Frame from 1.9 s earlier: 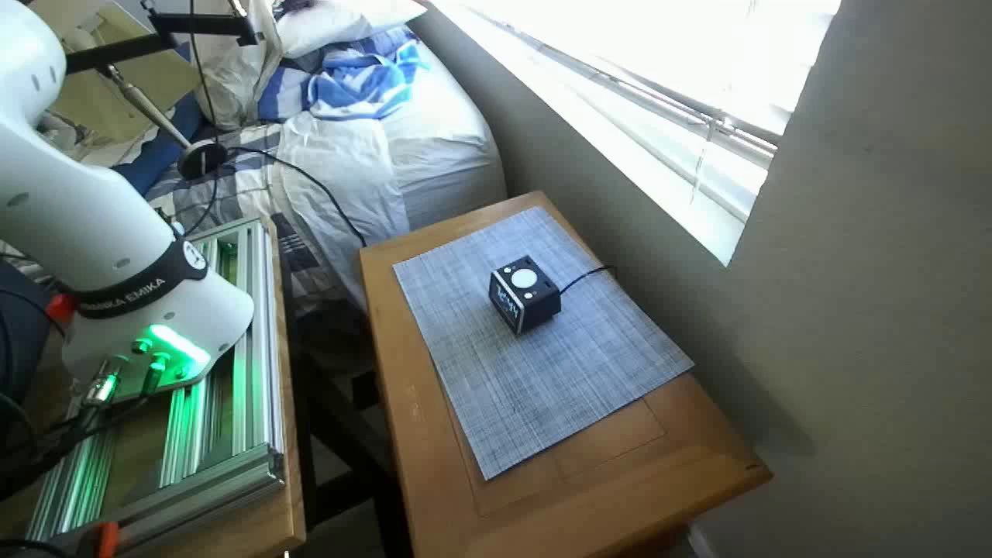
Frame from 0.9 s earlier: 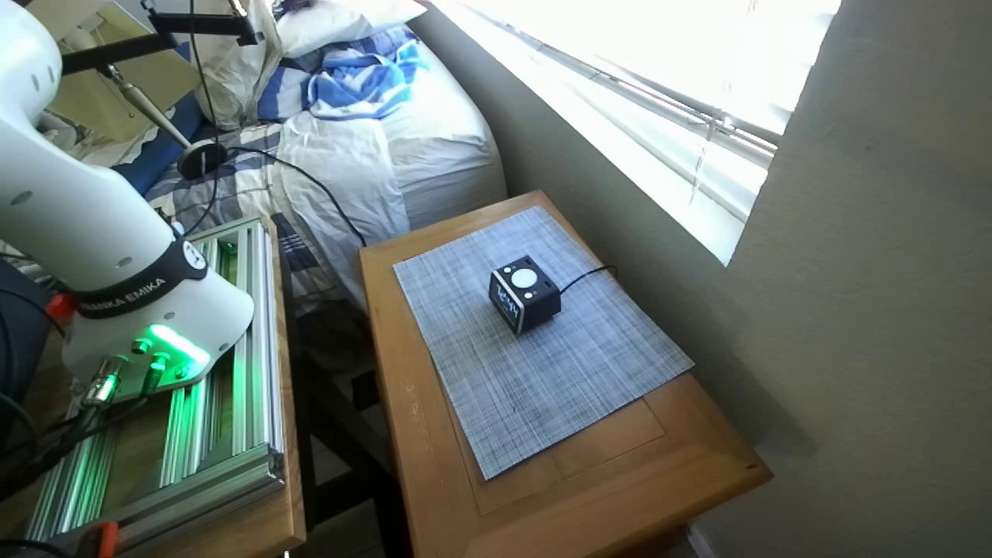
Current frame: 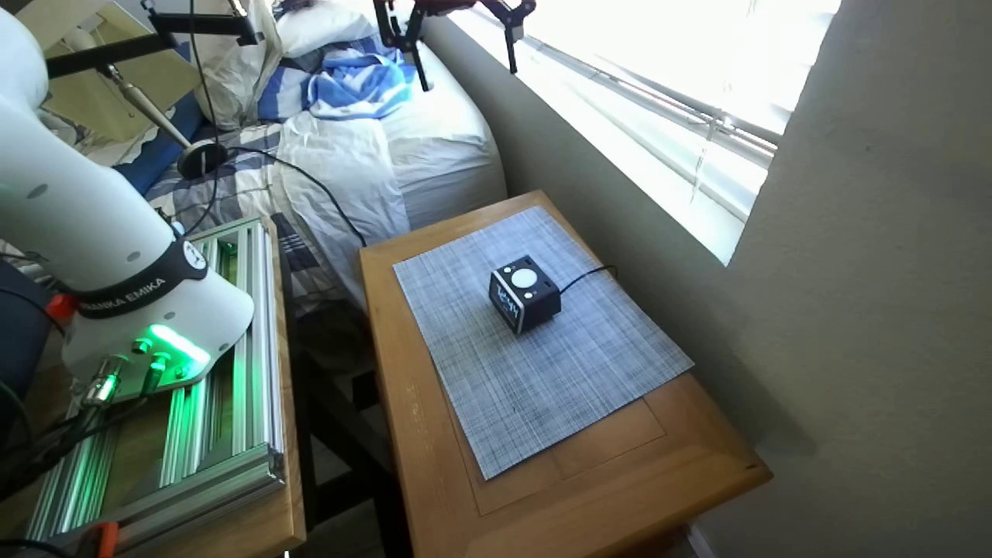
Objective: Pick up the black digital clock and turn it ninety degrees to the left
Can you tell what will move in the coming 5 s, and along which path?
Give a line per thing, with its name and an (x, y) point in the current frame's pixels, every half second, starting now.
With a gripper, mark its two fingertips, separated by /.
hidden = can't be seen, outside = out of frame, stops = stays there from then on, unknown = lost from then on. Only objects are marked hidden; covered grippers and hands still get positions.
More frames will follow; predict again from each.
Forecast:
gripper: (515, 72)/(436, 89) (520, 131)/(451, 149) (502, 178)/(443, 192) (503, 183)/(444, 197) (524, 219)/(467, 234) (531, 238)/(478, 256) (532, 251)/(481, 270) (539, 262)/(489, 280) (545, 267)/(495, 286) stops

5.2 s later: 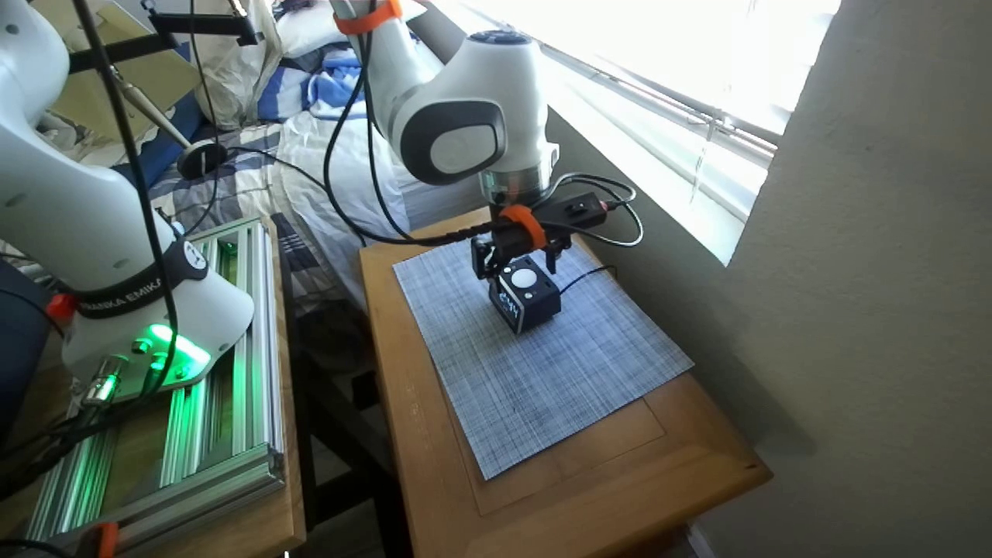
black digital clock: (525, 295) (525, 295) (527, 295) (528, 294) (522, 288) (521, 278) (522, 273) (523, 275) (524, 277) (526, 281) (526, 286)
gripper: (549, 272)/(500, 290) (550, 275)/(501, 292) (547, 279)/(507, 294) (547, 279)/(508, 293) (542, 275)/(501, 286) (545, 268)/(500, 271) (545, 267)/(501, 269) (546, 270)/(501, 267) (547, 275)/(506, 261) (546, 283)/(512, 262) (539, 292)/(511, 267)

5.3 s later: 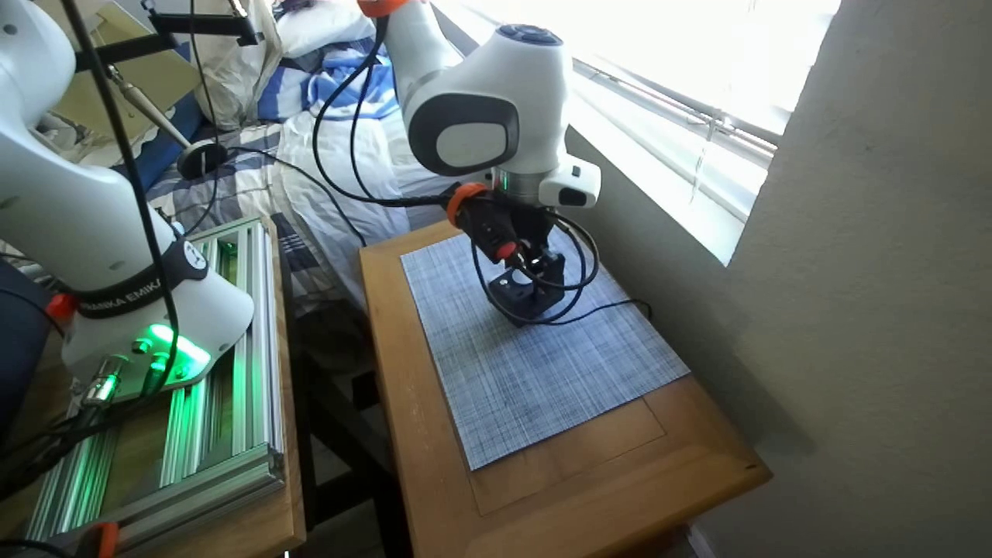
gripper: (538, 298)/(513, 272) (538, 301)/(515, 274) (537, 302)/(518, 273) (536, 302)/(519, 272) (535, 303)/(519, 272) (537, 304)/(518, 267) (547, 294)/(525, 259) (562, 263)/(537, 230) (559, 233)/(532, 202) (555, 217)/(527, 186) (554, 216)/(526, 186)

